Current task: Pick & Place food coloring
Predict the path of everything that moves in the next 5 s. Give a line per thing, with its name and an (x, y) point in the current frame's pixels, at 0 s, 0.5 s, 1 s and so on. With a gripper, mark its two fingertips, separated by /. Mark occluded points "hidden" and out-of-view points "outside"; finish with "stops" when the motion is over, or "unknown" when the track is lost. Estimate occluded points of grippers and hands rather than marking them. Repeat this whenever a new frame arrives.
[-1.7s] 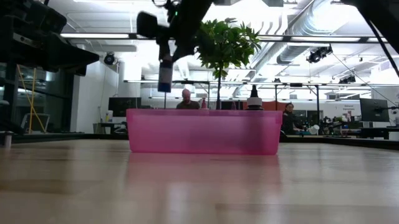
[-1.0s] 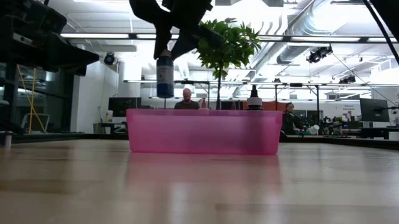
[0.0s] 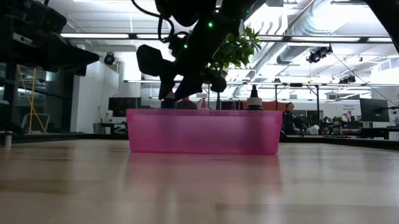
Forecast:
blue food coloring bottle: (168, 115) (168, 118) (168, 120) (167, 122) stops
robot's right gripper: (160, 98)/(169, 100) (160, 102)/(169, 104) (159, 105)/(168, 107) (157, 105)/(167, 108) (158, 110)/(168, 112) (157, 110)/(167, 112) (157, 110)/(166, 111) (155, 109)/(165, 111) (150, 108)/(163, 111) (146, 108)/(166, 113) (151, 102)/(171, 107)

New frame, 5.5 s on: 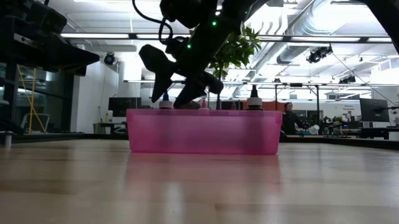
robot's right gripper: (152, 102)/(172, 107) (160, 88)/(179, 93) (169, 76)/(187, 85) (202, 63)/(218, 71) (190, 76)/(207, 86) (187, 85)/(205, 88) (190, 93)/(209, 95) (187, 98)/(206, 100) (196, 94)/(214, 96) (194, 85)/(210, 88) (198, 98)/(215, 101)

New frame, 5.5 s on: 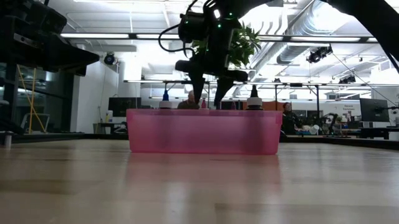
red food coloring bottle: (204, 123) (204, 123) (204, 123) (204, 123) (205, 123) (203, 123) (201, 123) (195, 122) (189, 119) (184, 98) (183, 69)
robot's right gripper: (197, 104)/(214, 106) (193, 110)/(211, 112) (196, 112)/(210, 114) (197, 113)/(208, 115) (200, 114)/(208, 114) (199, 113)/(207, 114) (196, 112)/(204, 113) (190, 110)/(197, 111) (187, 107)/(195, 109) (183, 87)/(190, 90) (183, 56)/(190, 60)

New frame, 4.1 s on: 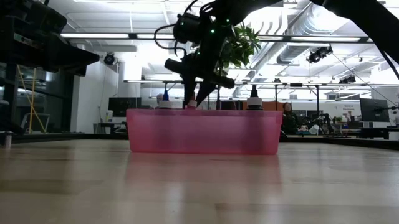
red food coloring bottle: (188, 118) (183, 93) (183, 63) (184, 62) (186, 60) (177, 79) (168, 98) (161, 114) (162, 120) stops
robot's right gripper: (185, 105)/(193, 107) (182, 80)/(189, 83) (182, 50)/(189, 55) (177, 29)/(184, 36) (184, 40)/(192, 48) (166, 70)/(174, 76) (159, 89)/(167, 93) (154, 94)/(161, 96) (158, 101)/(164, 102) stops

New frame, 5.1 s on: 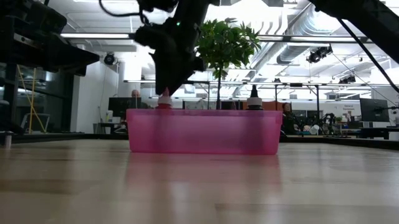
dark purple food coloring bottle: (233, 124) (233, 124) (233, 124) (233, 124) (233, 124) (233, 124) (233, 124) (233, 124) (233, 124) (234, 124) (228, 112)
robot's right gripper: (158, 96)/(166, 98) (170, 68)/(179, 71) (207, 73)/(217, 72) (214, 78)/(235, 76) (224, 85)/(247, 87) (221, 105)/(243, 107) (218, 110)/(239, 112) (220, 117)/(241, 117) (223, 120)/(238, 120) (226, 120)/(235, 120) (222, 108)/(230, 108)

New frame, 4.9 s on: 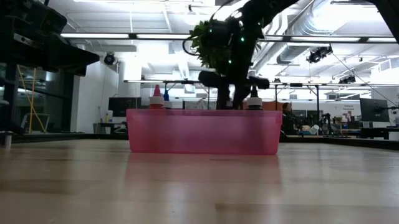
dark purple food coloring bottle: (229, 117) (221, 83) (207, 46) (213, 66) (219, 85) (225, 104) (232, 122) stops
robot's right gripper: (222, 111)/(230, 111) (216, 82)/(224, 83) (201, 34)/(210, 39) (210, 48)/(222, 52) (204, 98)/(215, 101) (216, 109)/(226, 109) (221, 112)/(234, 111) (213, 77)/(232, 80) (265, 28)/(278, 38) (283, 49)/(284, 51) (289, 62)/(290, 62)

